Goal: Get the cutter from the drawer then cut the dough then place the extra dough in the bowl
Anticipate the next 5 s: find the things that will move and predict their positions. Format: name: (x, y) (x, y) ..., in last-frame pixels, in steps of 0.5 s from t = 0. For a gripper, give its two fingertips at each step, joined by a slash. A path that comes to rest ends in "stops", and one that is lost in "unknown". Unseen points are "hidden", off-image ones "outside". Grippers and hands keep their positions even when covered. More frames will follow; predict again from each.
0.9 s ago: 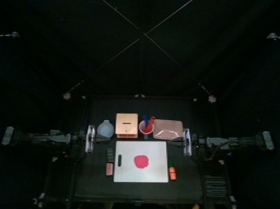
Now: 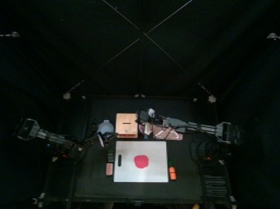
wooden drawer with red front: (127, 130) (127, 130) (127, 130) (127, 130) (127, 130) (127, 130) (127, 130) (127, 130) (127, 133) (127, 135) (126, 138)
left gripper: (117, 135)/(116, 134) (121, 139)/(118, 138) (125, 141)/(119, 139) (128, 141)/(121, 139) (129, 139)/(123, 136) (129, 138)/(125, 136) (128, 137)/(126, 136) (128, 137)/(126, 136) (128, 140)/(126, 139) (128, 143)/(126, 142) (128, 146)/(126, 145)
right gripper: (142, 132)/(143, 134) (132, 129)/(133, 130) (127, 127)/(127, 129) stops

